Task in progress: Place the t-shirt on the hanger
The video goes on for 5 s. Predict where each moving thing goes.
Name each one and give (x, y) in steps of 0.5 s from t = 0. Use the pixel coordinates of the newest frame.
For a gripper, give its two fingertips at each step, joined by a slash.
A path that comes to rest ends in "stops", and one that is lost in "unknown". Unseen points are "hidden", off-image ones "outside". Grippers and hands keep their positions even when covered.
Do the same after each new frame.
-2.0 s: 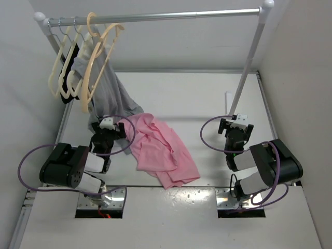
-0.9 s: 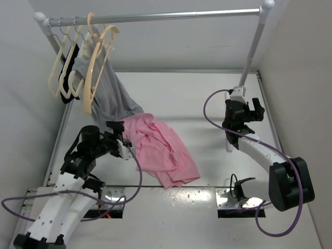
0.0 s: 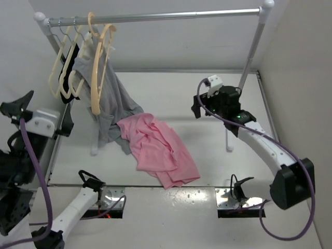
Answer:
beige plastic hanger: (100, 64) (100, 64) (104, 63) (105, 63) (109, 64) (119, 95) (139, 111) (149, 114) (150, 114) (153, 114) (162, 115)
robot's left gripper: (41, 87)/(74, 100) (93, 58)/(111, 65) (100, 65)/(116, 70) (104, 66)/(107, 67) (106, 67)/(110, 68) (114, 102)/(117, 104) (138, 113)/(140, 114) (151, 114)/(153, 116) (151, 116)/(153, 118) (152, 119)/(154, 120) (164, 123)/(166, 124)
robot's right gripper: (192, 107)/(209, 100) (170, 125)/(184, 121) (167, 126)/(181, 121) (169, 127)/(183, 122) (169, 119)/(184, 115) (171, 115)/(188, 112) (167, 104)/(181, 111) (162, 101)/(173, 112) (157, 104)/(168, 115) (158, 106)/(169, 118) (162, 104)/(175, 114)

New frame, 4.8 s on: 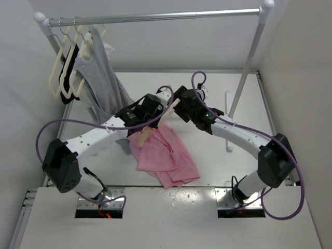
beige plastic hanger: (160, 115) (165, 115) (170, 116) (176, 122) (185, 134) (193, 139) (201, 142) (199, 144) (196, 142) (195, 139) (195, 139)
robot's left gripper: (157, 119)/(159, 120) (162, 123)/(164, 124) (159, 122)/(168, 129) (162, 125)/(174, 140) (157, 107)/(166, 116) (153, 122)/(157, 126) (150, 123)/(153, 126) (150, 122)/(150, 122) (153, 119)/(153, 119) stops
robot's right gripper: (165, 100)/(177, 111) (164, 109)/(170, 112) (165, 110)/(167, 111) (172, 111)/(173, 111) (185, 128)/(187, 128) (195, 132)/(197, 132) (198, 135)/(200, 134) (196, 139)/(197, 138) (189, 138)/(191, 137) (188, 135)/(189, 134) (191, 134)/(192, 133)

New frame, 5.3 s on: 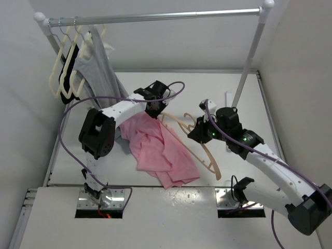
beige plastic hanger: (193, 140) (190, 143) (187, 144) (184, 135) (181, 131) (180, 130) (179, 130) (176, 131) (176, 131) (173, 130) (168, 128)
pink t-shirt: (159, 147) (159, 148) (160, 149) (163, 143) (162, 138) (161, 135) (161, 135) (161, 135) (161, 135) (160, 134) (159, 133)
robot's left gripper: (155, 117)/(155, 117) (155, 117)/(155, 117) (165, 121)/(165, 121) (170, 110)/(170, 110) (168, 114)/(168, 114) (168, 112)/(176, 124) (156, 92)/(163, 106) (148, 93)/(153, 110) (157, 95)/(153, 111) (159, 107)/(156, 113) (154, 109)/(154, 110)
robot's right gripper: (188, 135)/(189, 134) (189, 138)/(190, 138) (183, 139)/(184, 138) (180, 127)/(182, 127) (177, 123)/(178, 123) (175, 121)/(177, 120) (173, 125)/(175, 124) (173, 127)/(174, 126) (173, 126)/(175, 125) (173, 125)/(174, 124) (169, 123)/(171, 122)

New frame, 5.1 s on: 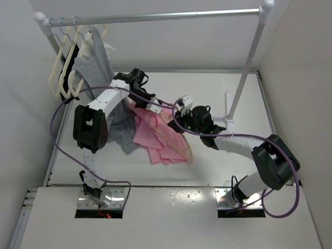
beige plastic hanger: (167, 127) (165, 127) (166, 127) (167, 120) (166, 112) (164, 108) (165, 108) (164, 105) (164, 105) (163, 107) (161, 113)
pink t-shirt: (159, 132) (158, 132) (158, 132) (158, 132) (157, 132) (157, 132) (157, 132) (157, 132) (157, 132) (161, 133) (170, 134)
robot's left gripper: (154, 109)/(153, 111) (158, 115)/(157, 118) (162, 116)/(159, 122) (161, 118)/(160, 120) (157, 106)/(157, 108) (156, 106)/(157, 108) (158, 110)/(159, 112) (159, 107)/(160, 109) (159, 106)/(160, 108) (156, 108)/(157, 110) (149, 113)/(150, 115)
robot's right gripper: (169, 123)/(170, 122) (167, 123)/(168, 122) (169, 123)/(170, 123) (170, 123)/(173, 121) (170, 99)/(187, 93) (177, 96)/(196, 93) (173, 118)/(189, 110) (164, 127)/(175, 125) (157, 138)/(169, 136) (173, 139)/(173, 139) (200, 129)/(200, 129)

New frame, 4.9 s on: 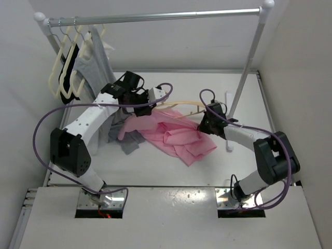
beige plastic hanger: (161, 112) (159, 119) (161, 117) (160, 116) (156, 116) (143, 114) (143, 113) (142, 111) (142, 110) (145, 112) (148, 117)
pink t-shirt: (170, 134) (170, 135) (171, 135) (171, 134) (169, 135) (155, 135) (155, 135) (155, 135) (155, 135) (162, 134) (167, 134)
robot's left gripper: (150, 112)/(151, 114) (145, 119)/(145, 121) (143, 115)/(143, 117) (141, 113)/(141, 115) (138, 115)/(138, 117) (127, 114)/(128, 116) (127, 115)/(128, 117) (127, 114)/(127, 116) (128, 114)/(128, 116) (125, 116)/(126, 118) (128, 122)/(128, 124)
robot's right gripper: (199, 129)/(199, 129) (205, 126)/(205, 126) (208, 126)/(208, 126) (210, 127)/(210, 127) (213, 127)/(213, 127) (217, 125)/(218, 125) (175, 136)/(189, 131) (137, 142)/(150, 132) (136, 142)/(138, 140) (176, 131)/(176, 131) (192, 125)/(192, 125)

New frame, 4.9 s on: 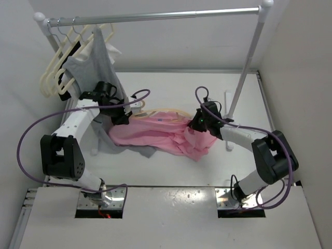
beige plastic hanger: (148, 116) (149, 119) (149, 119) (148, 118) (145, 120) (145, 121) (145, 123) (145, 121) (146, 119) (148, 117) (153, 119)
robot's left gripper: (128, 121)/(128, 123) (128, 123)/(128, 125) (128, 123)/(128, 125) (126, 122)/(127, 124) (125, 124)/(125, 126) (125, 125)/(125, 127) (125, 127)/(125, 129) (125, 125)/(125, 127) (126, 124)/(126, 126) (128, 122)/(128, 124) (136, 124)/(136, 126)
robot's right gripper: (190, 126)/(190, 126) (195, 126)/(196, 126) (196, 126)/(196, 126) (196, 124)/(196, 124) (195, 124)/(195, 124) (196, 123)/(196, 124) (196, 123)/(197, 123) (197, 123)/(197, 123) (198, 122)/(198, 122) (200, 119)/(200, 119) (200, 118)/(200, 118)

